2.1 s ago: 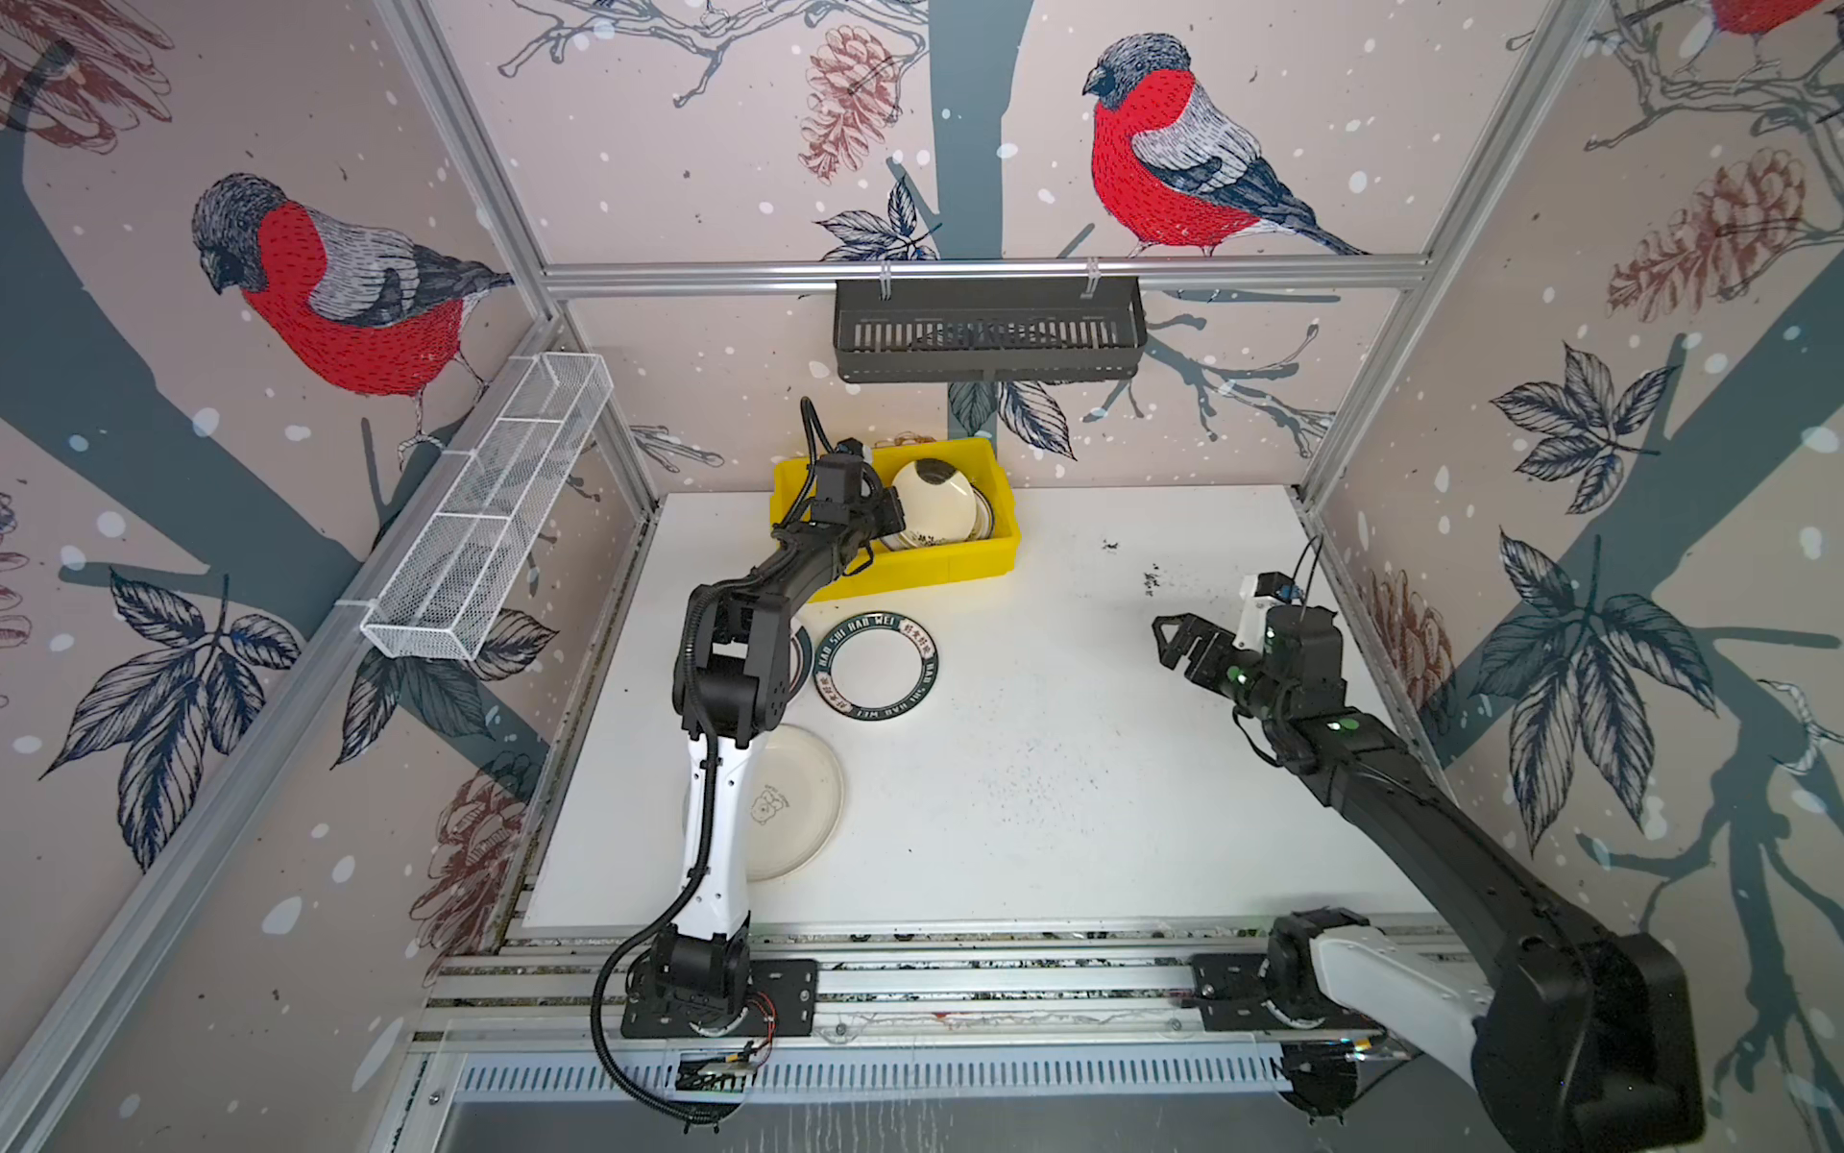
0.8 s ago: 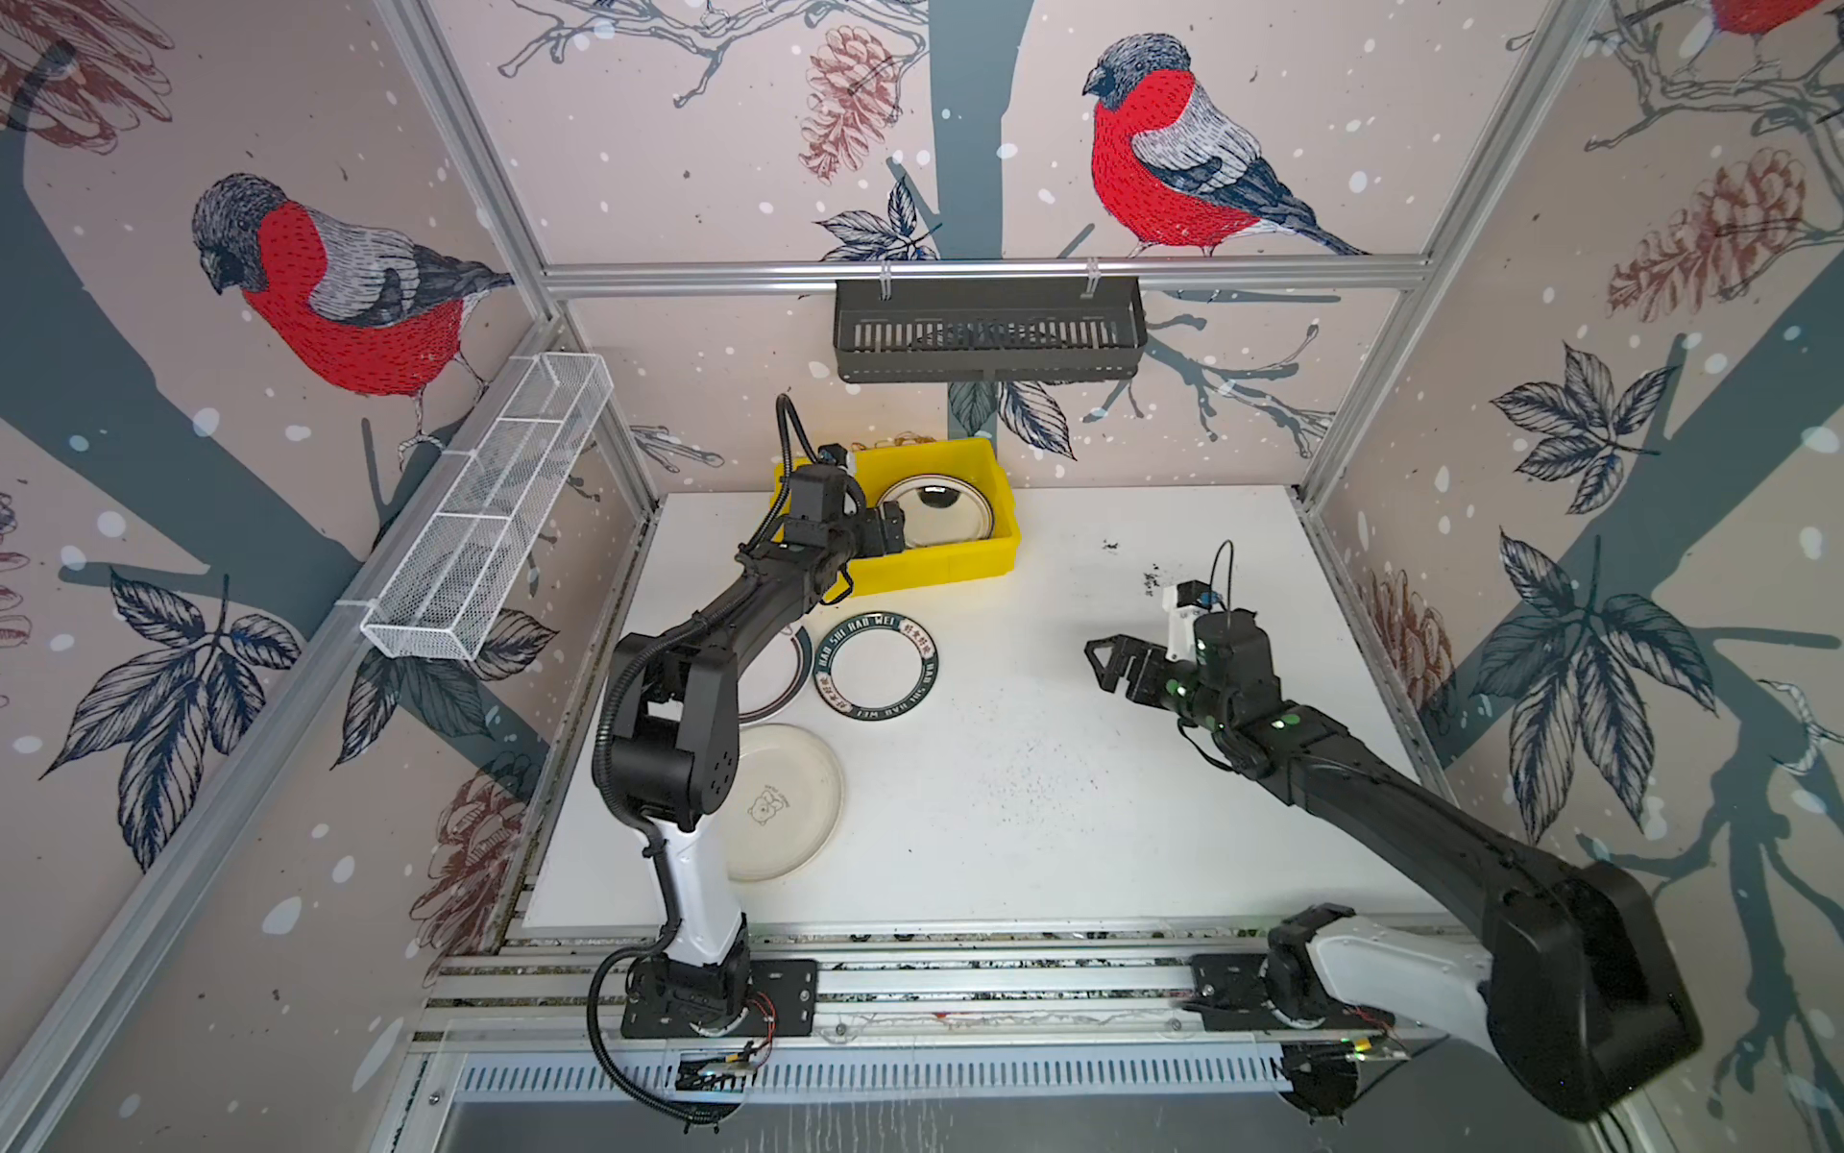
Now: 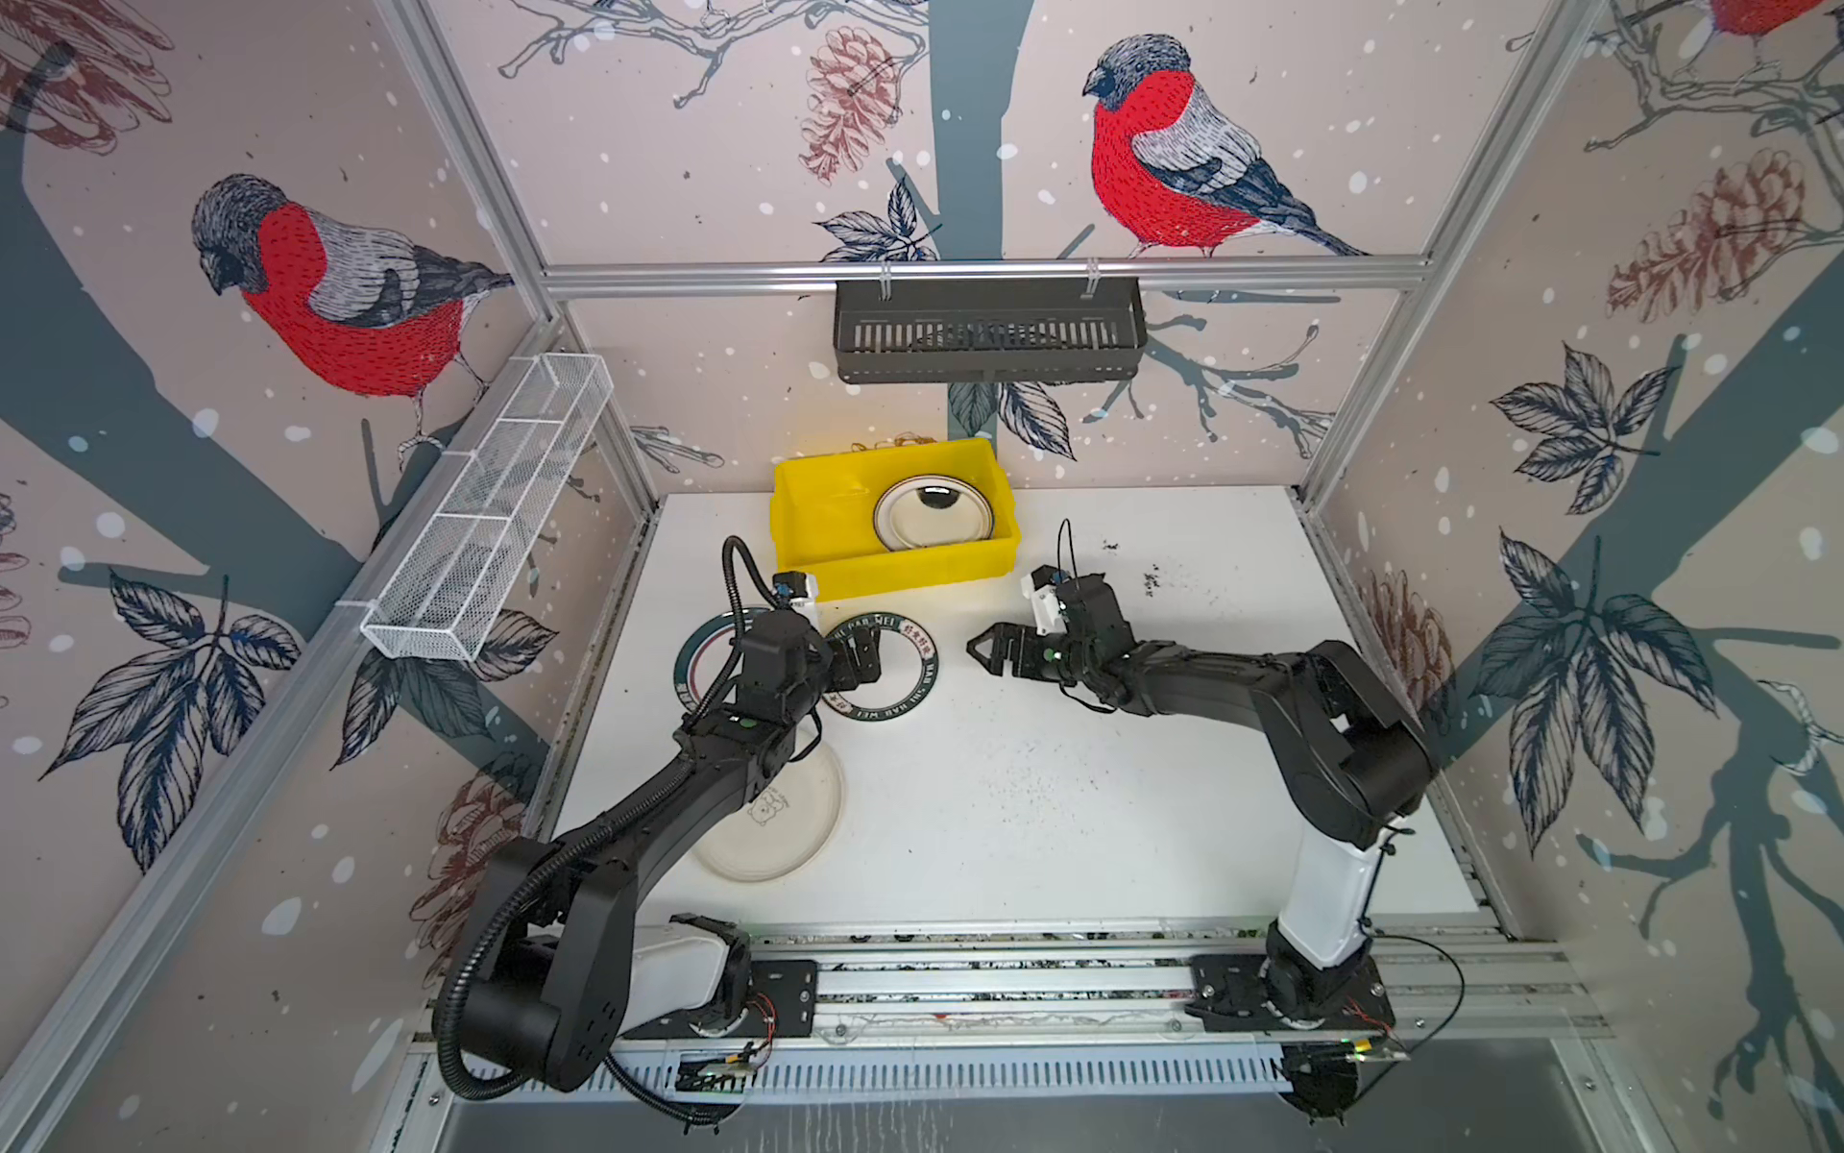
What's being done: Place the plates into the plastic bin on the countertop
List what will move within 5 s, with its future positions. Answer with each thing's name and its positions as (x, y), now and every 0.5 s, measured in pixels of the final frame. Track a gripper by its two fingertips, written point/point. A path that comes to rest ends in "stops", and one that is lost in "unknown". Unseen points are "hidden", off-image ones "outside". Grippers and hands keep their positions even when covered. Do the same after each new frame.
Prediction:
white plate with lettered dark rim: (876, 666) (876, 666) (876, 666) (880, 667) (894, 670) (920, 653) (932, 608) (934, 554) (936, 501) stops
robot's right gripper: (972, 643)/(1013, 650) (942, 653)/(969, 658) (924, 655)/(941, 658) (933, 657)/(938, 658) (947, 657)/(948, 657) (975, 635)/(976, 636) (1010, 588)/(1012, 589) (1014, 518)/(1015, 518) (997, 490)/(998, 491) stops

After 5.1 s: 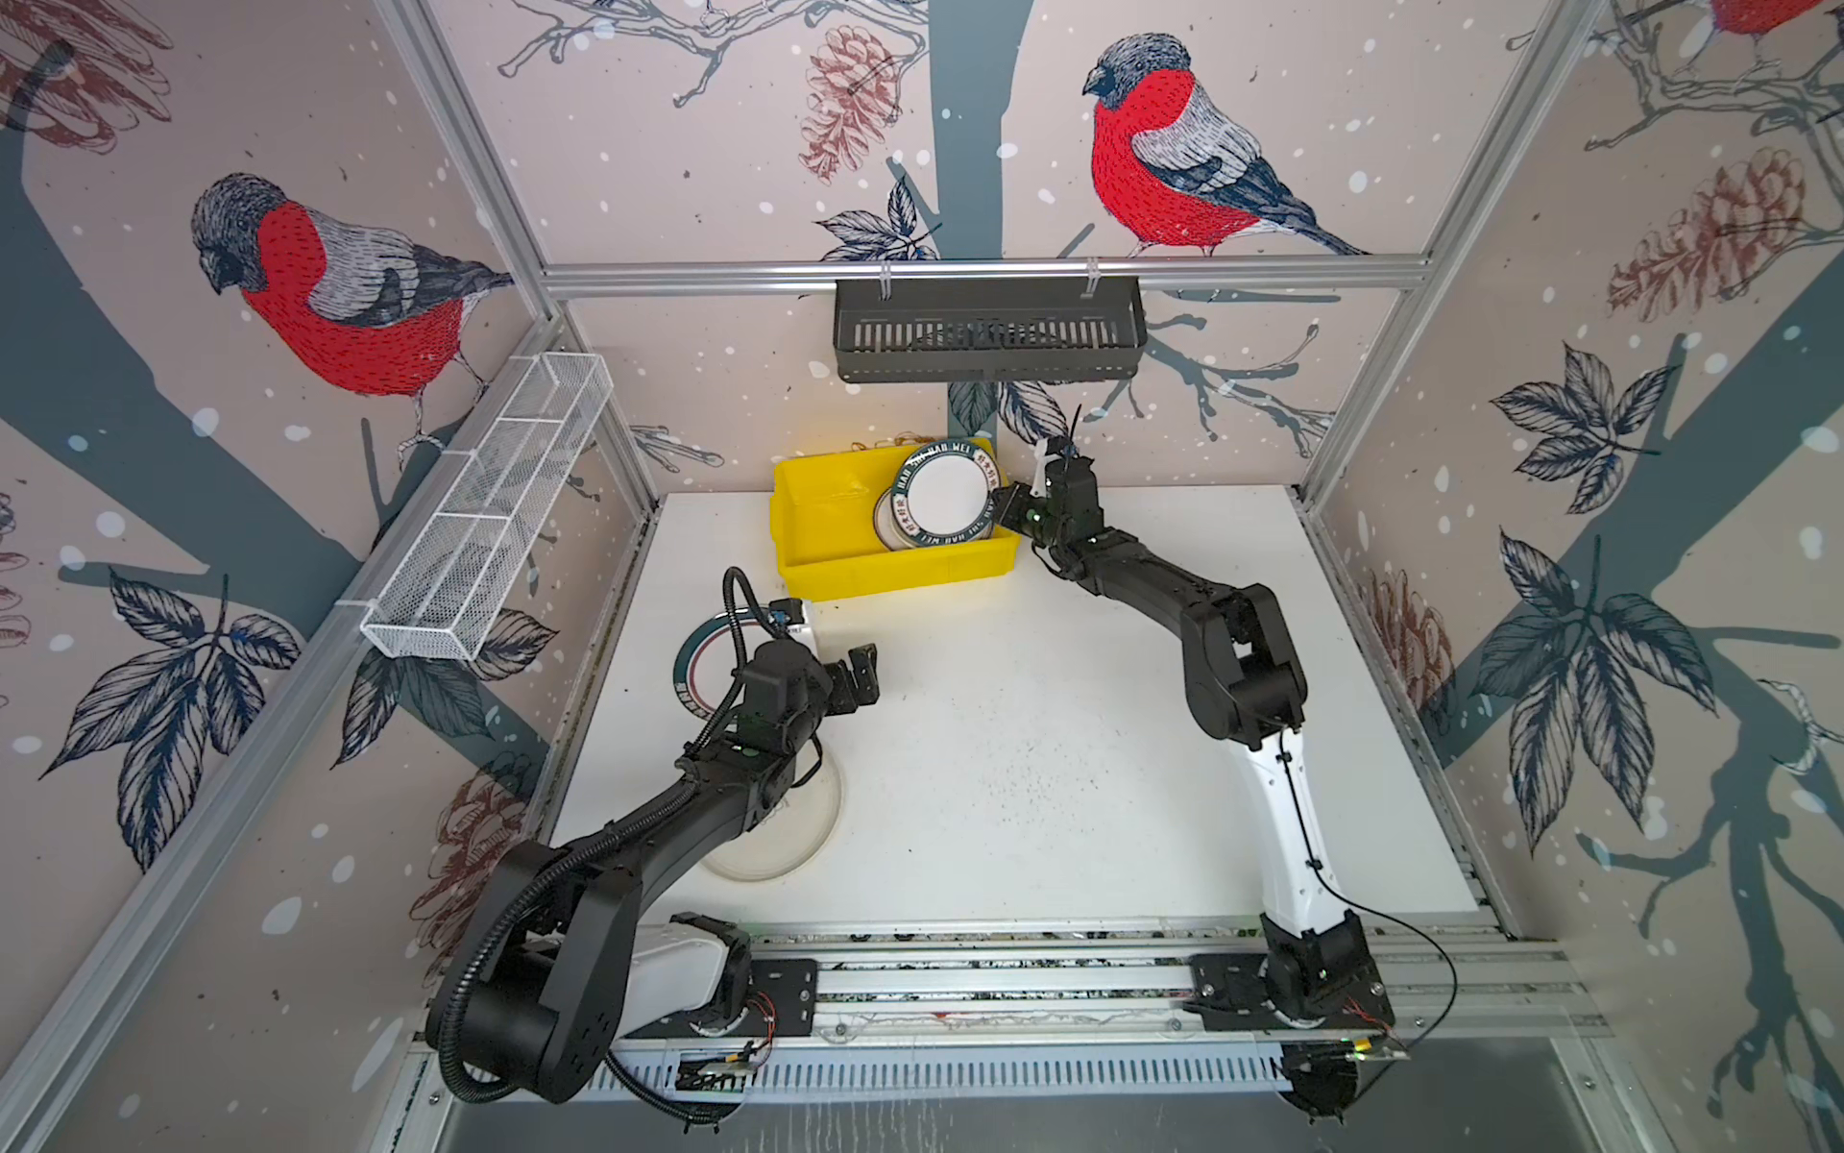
plain cream plate: (764, 801) (764, 801) (764, 801) (764, 801) (764, 801) (764, 801) (810, 770) (888, 718) (897, 712) (907, 705) (911, 703)
robot's left gripper: (809, 658)/(873, 649) (809, 657)/(873, 649) (817, 660)/(878, 650) (822, 652)/(881, 639) (793, 686)/(853, 659) (786, 746)/(847, 713) (847, 735)/(908, 710) (940, 701)/(997, 685) (965, 680)/(1019, 666) (852, 676)/(913, 654) (794, 721)/(851, 690)
robot's right gripper: (997, 490)/(998, 490) (984, 469)/(1013, 481) (1018, 484)/(1057, 497) (1075, 569)/(1137, 586) (1109, 592)/(1178, 602) (1106, 608)/(1175, 614) (1113, 616)/(1180, 624) (1133, 617)/(1200, 630) (1138, 651)/(1199, 672) (1032, 673)/(1068, 681) (979, 679)/(995, 683)

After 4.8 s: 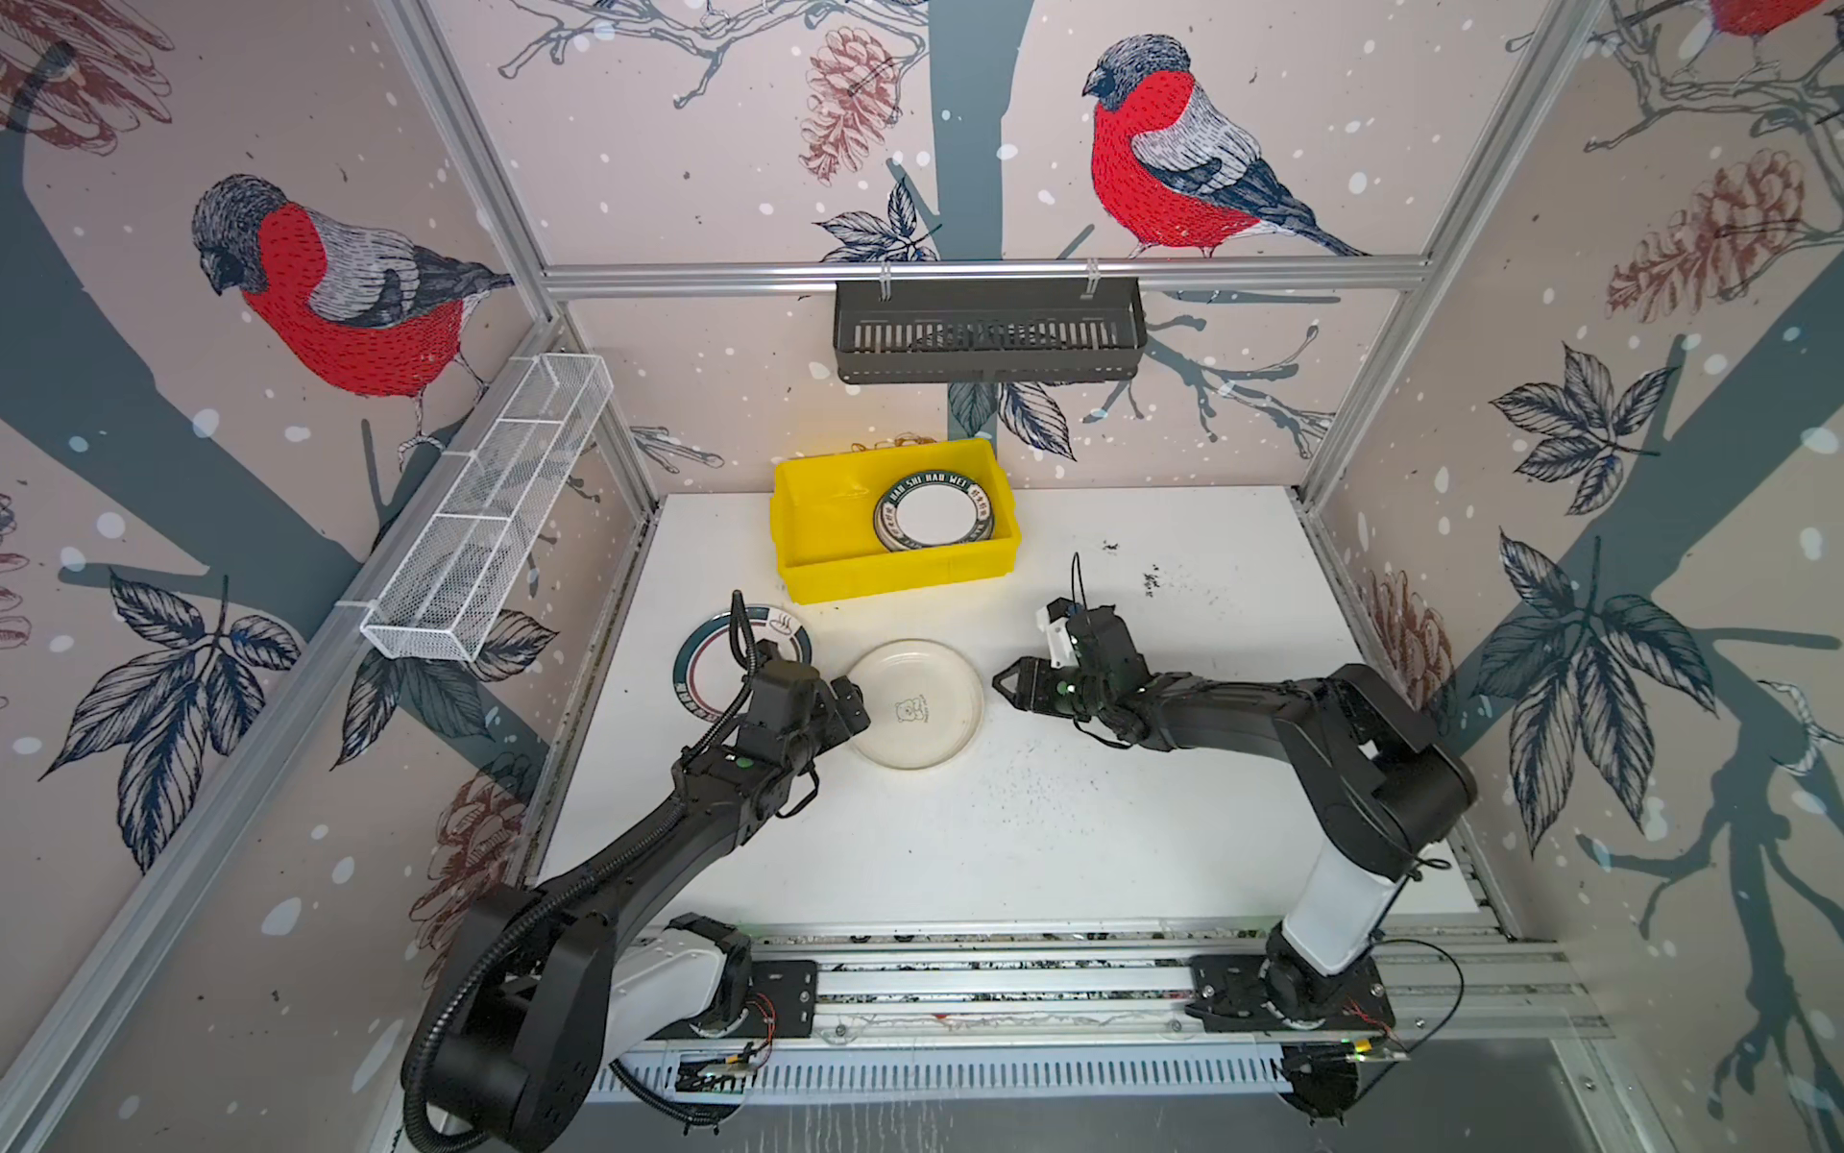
plain cream plate: (911, 703) (913, 699) (932, 673) (970, 620) (1007, 567) (996, 527) (975, 495) (960, 489) (945, 482) stops
robot's left gripper: (800, 721)/(857, 691) (798, 726)/(855, 694) (813, 673)/(870, 647) (827, 662)/(883, 641) (850, 667)/(904, 658) stops
robot's right gripper: (995, 677)/(1017, 682) (972, 685)/(979, 687) (994, 669)/(995, 669) (1061, 630)/(1062, 631) (1087, 567)/(1088, 568) (1064, 525)/(1065, 526) (1040, 498)/(1041, 498) (1015, 490)/(1016, 491) (999, 483)/(1000, 483) stops

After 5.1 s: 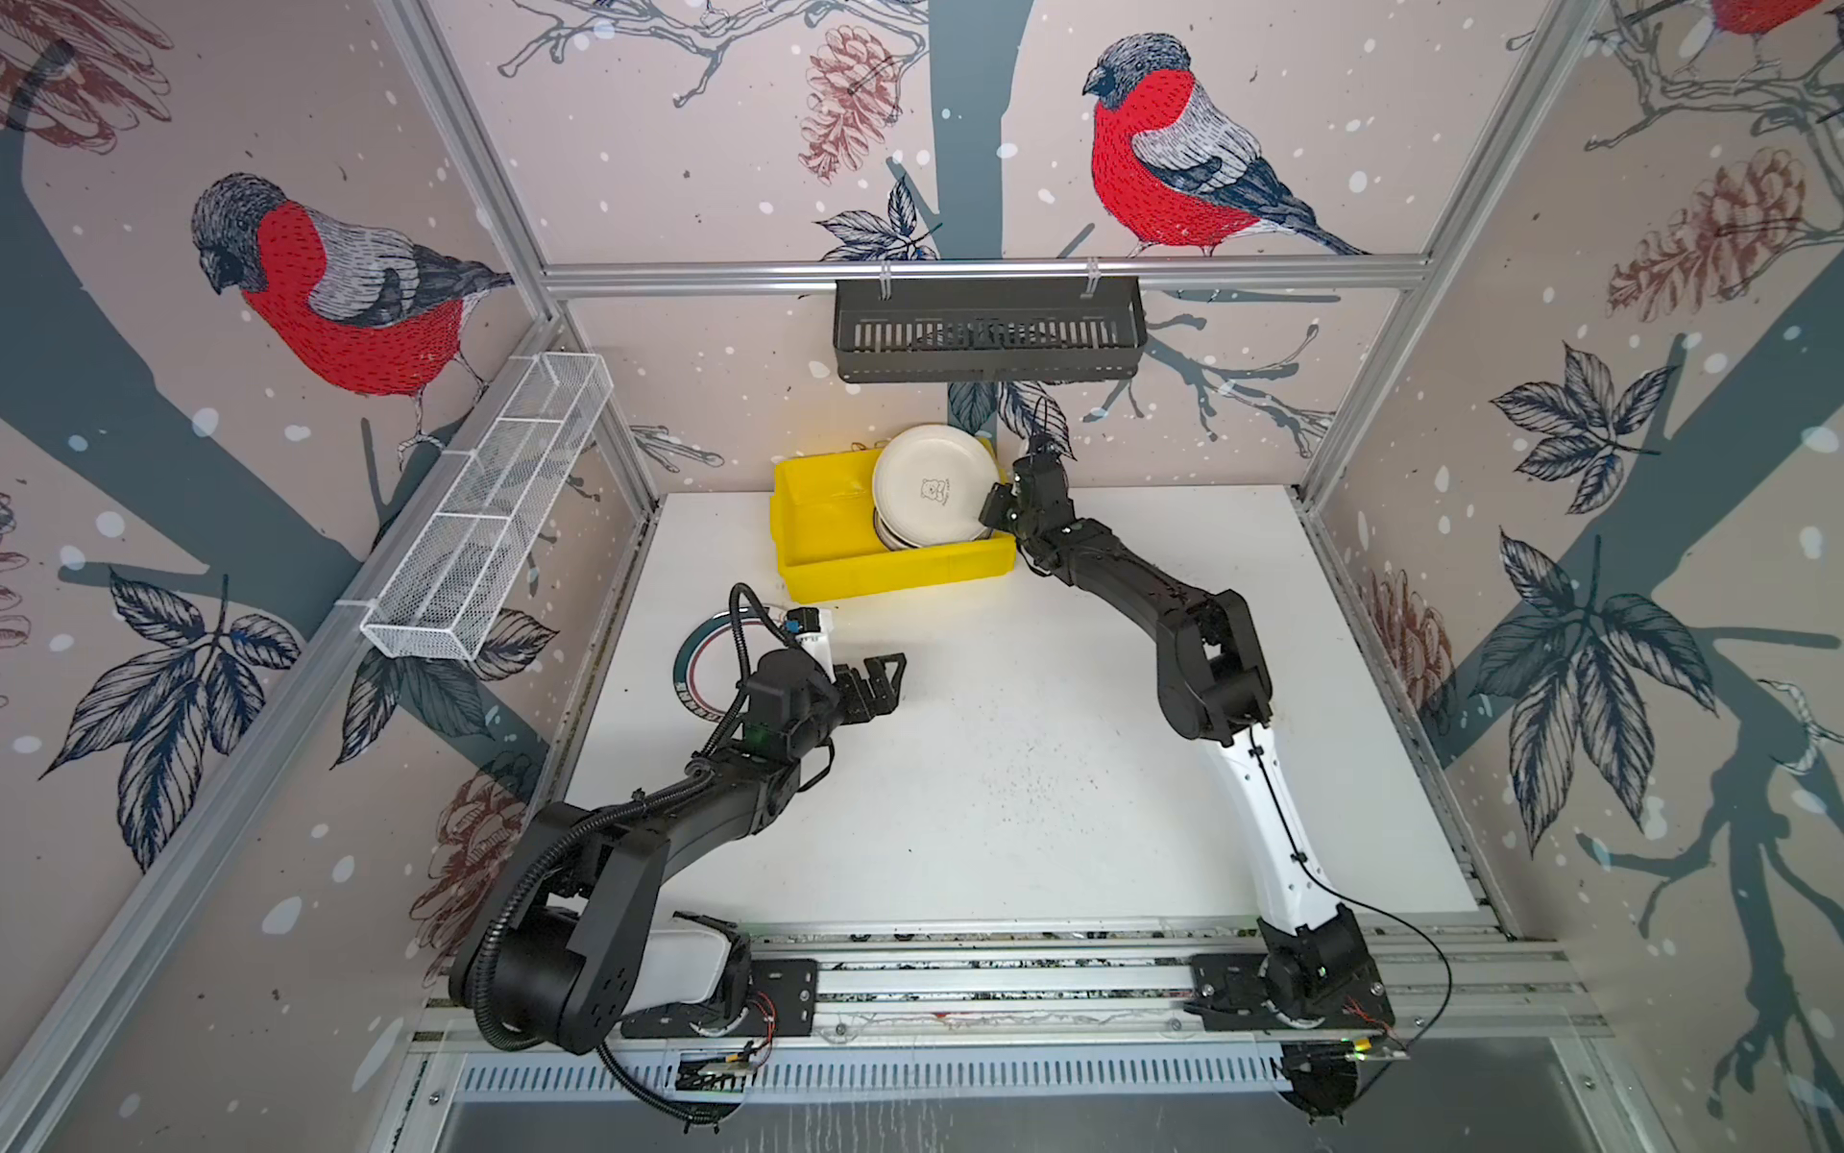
white plate with green and red rim: (743, 663) (743, 663) (743, 663) (743, 663) (755, 665) (794, 672) (887, 687) (908, 689) stops
robot's left gripper: (850, 668)/(903, 660) (850, 669)/(903, 660) (832, 663)/(889, 649) (786, 674)/(849, 653) (793, 674)/(855, 655) (840, 675)/(897, 658) (947, 697)/(999, 687) (872, 673)/(926, 656) (837, 699)/(893, 678) (846, 686)/(902, 669) (843, 667)/(901, 654)
robot's right gripper: (998, 491)/(999, 492) (989, 485)/(1002, 489) (992, 480)/(1016, 487) (1045, 499)/(1078, 509) (1059, 548)/(1093, 557) (1076, 572)/(1109, 582) (1078, 596)/(1110, 607) (1047, 643)/(1073, 654) (981, 660)/(998, 669) (966, 673)/(977, 679) (966, 665)/(973, 668)

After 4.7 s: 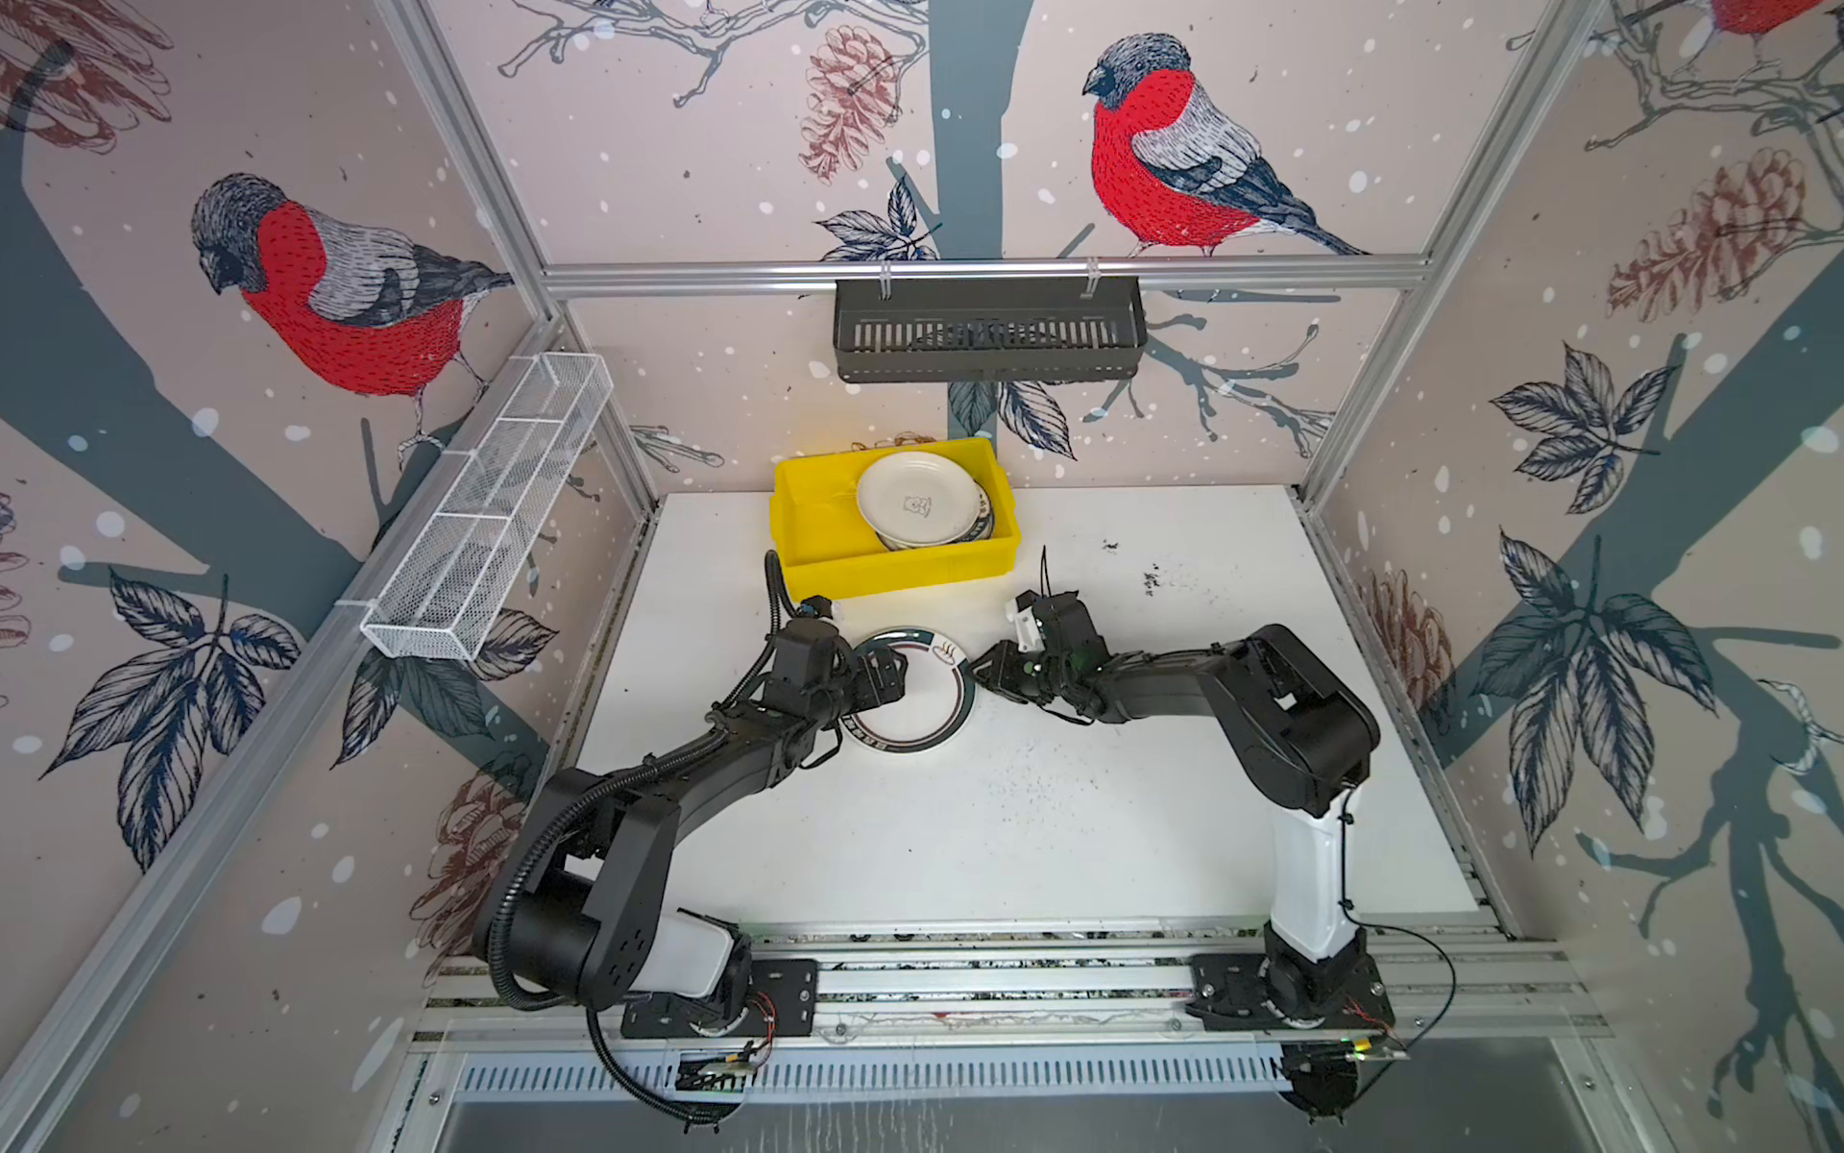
white plate with green and red rim: (908, 689) (912, 688) (940, 668) (994, 651) (1032, 599) (1002, 543) (974, 496) (942, 470) (940, 484) (935, 495) (928, 502)
robot's right gripper: (967, 667)/(977, 672) (969, 664)/(971, 665) (1001, 644)/(1002, 645) (1056, 625)/(1058, 626) (1097, 581)/(1099, 581) (1063, 523)/(1064, 524) (1041, 488)/(1042, 489) (1006, 464)/(1008, 464) (996, 477)/(997, 477) (982, 470)/(1001, 481) (994, 473)/(1016, 484)

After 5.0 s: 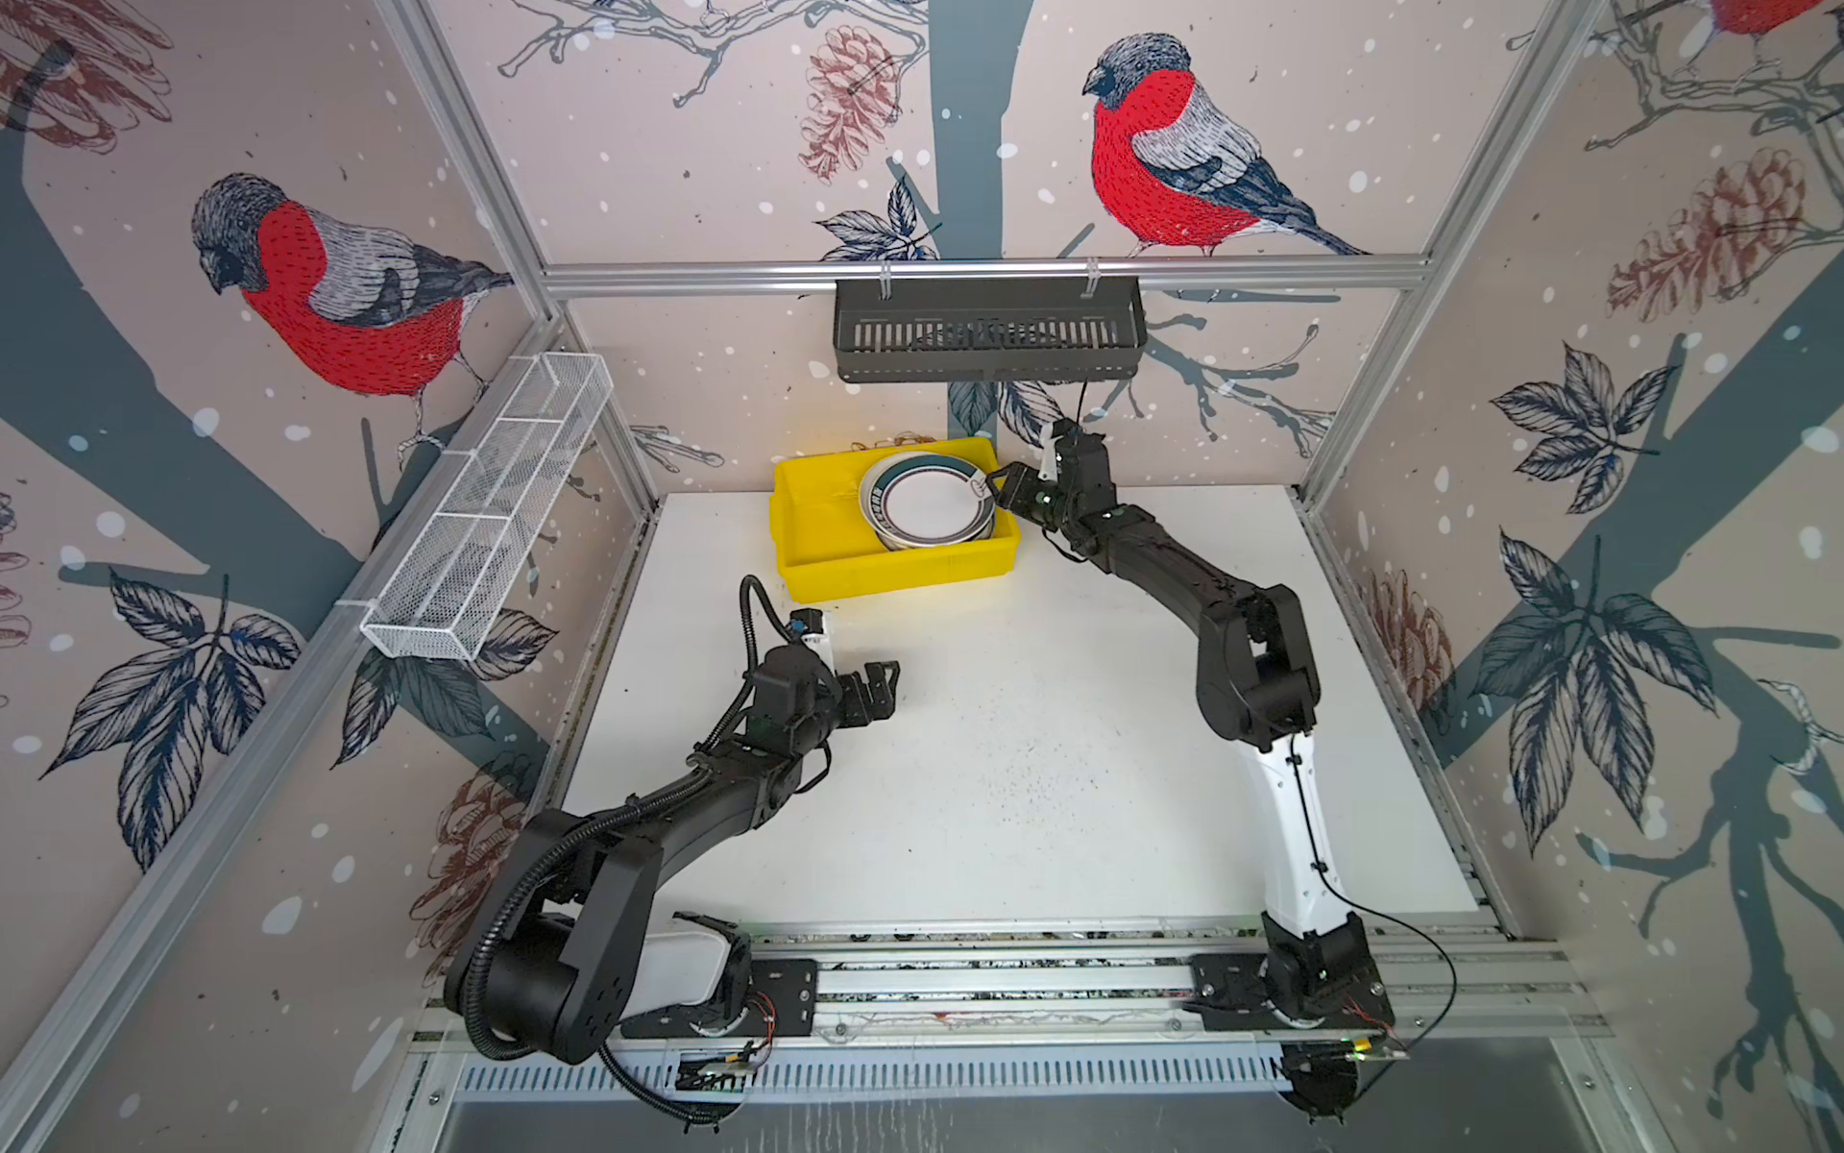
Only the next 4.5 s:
robot's left gripper: (839, 674)/(897, 667) (835, 676)/(893, 669) (765, 646)/(833, 633) (687, 670)/(759, 651) stops
robot's right gripper: (992, 475)/(1014, 486) (1071, 489)/(1108, 498) (1219, 605)/(1279, 635) (1258, 651)/(1319, 692) (1238, 643)/(1304, 681) (1289, 656)/(1356, 704) (1281, 638)/(1348, 681) (1253, 628)/(1321, 661) stops

